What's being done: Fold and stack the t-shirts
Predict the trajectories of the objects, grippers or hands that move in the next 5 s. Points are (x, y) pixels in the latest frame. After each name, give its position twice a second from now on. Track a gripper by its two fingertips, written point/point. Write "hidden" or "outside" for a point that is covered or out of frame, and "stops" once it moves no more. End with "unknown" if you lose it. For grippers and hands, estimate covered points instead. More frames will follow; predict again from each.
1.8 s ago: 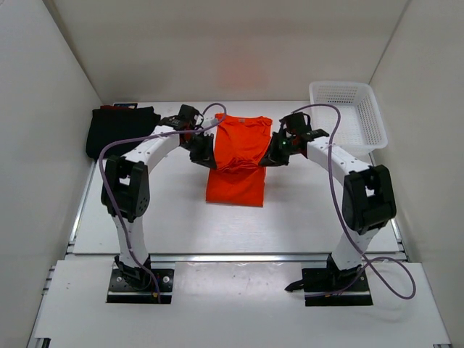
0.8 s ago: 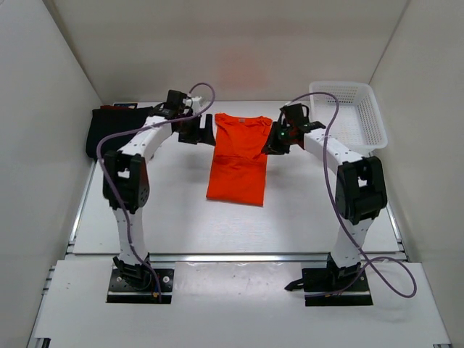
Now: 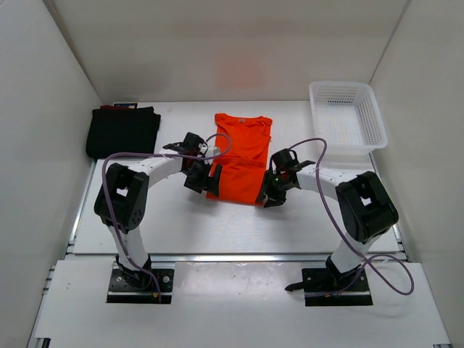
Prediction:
orange t-shirt: (239, 159) (240, 159) (233, 174) (230, 177) (228, 181) (227, 178) (228, 172) stops
robot's left gripper: (202, 192)/(218, 195) (212, 196)/(212, 196) (206, 213)/(206, 213) (196, 215)/(196, 215) (199, 184)/(199, 184) (201, 157)/(201, 157) (203, 151)/(203, 151) (189, 139)/(199, 139) (193, 141)/(205, 143) stops
robot's right gripper: (256, 202)/(264, 205) (258, 204)/(260, 205) (257, 209)/(259, 209) (256, 218)/(258, 219) (254, 189)/(256, 190) (249, 150)/(250, 151) (251, 151)/(252, 153) (256, 143)/(259, 144) (245, 139)/(257, 143) (244, 148)/(255, 152) (246, 152)/(256, 157)

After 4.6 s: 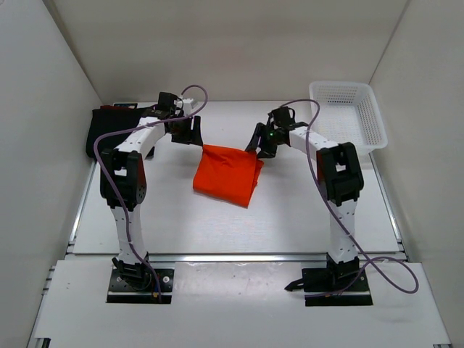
robot's left gripper: (190, 143)/(202, 144) (190, 144)/(202, 145) (191, 147)/(203, 148) (196, 148)/(209, 150) (198, 161)/(210, 165) (191, 178)/(202, 175) (196, 182)/(204, 179) (196, 184)/(202, 183) (198, 185)/(200, 184) (198, 186)/(199, 186) (194, 183)/(209, 181)
robot's right gripper: (246, 151)/(256, 156) (246, 150)/(256, 155) (248, 150)/(249, 151) (258, 160)/(259, 161) (265, 154)/(273, 159) (215, 119)/(228, 117) (214, 142)/(224, 139) (209, 149)/(219, 146) (217, 146)/(220, 145) (224, 144)/(225, 144) (240, 128)/(249, 126)

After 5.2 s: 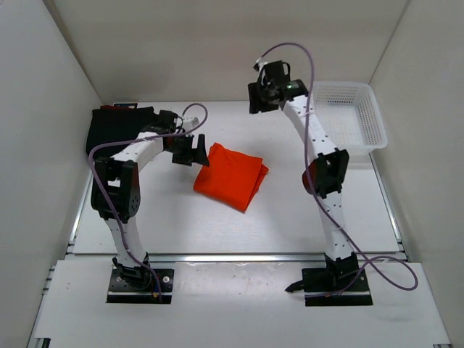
orange t-shirt: (231, 176) (234, 180) (235, 181) (215, 160) (174, 130) (145, 120) (133, 123) (128, 124) stops
robot's left gripper: (193, 165)/(209, 165) (205, 167)/(221, 169) (220, 185)/(220, 185) (201, 152)/(202, 153) (161, 120)/(162, 121) (132, 114)/(133, 115) (121, 122)/(122, 122) (104, 121)/(117, 127) (91, 115)/(110, 119) (129, 115)/(130, 115) (141, 120)/(143, 120)
robot's right gripper: (250, 112)/(260, 110) (248, 106)/(260, 102) (266, 120)/(277, 116) (283, 114)/(293, 113) (282, 116)/(291, 114) (280, 117)/(289, 115) (278, 117)/(288, 115) (276, 116)/(286, 114) (272, 118)/(282, 115) (270, 126)/(279, 123) (282, 130)/(291, 128)

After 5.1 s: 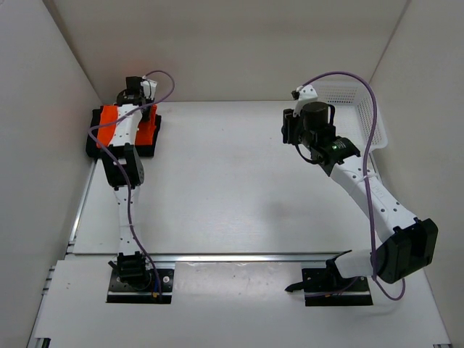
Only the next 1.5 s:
robot's left gripper: (140, 117)/(146, 119) (139, 103)/(157, 107) (212, 168)/(223, 186) (185, 215)/(194, 234)
robot's right gripper: (282, 129)/(292, 127) (279, 132)/(290, 130) (290, 171)/(319, 173) (306, 214)/(333, 227)

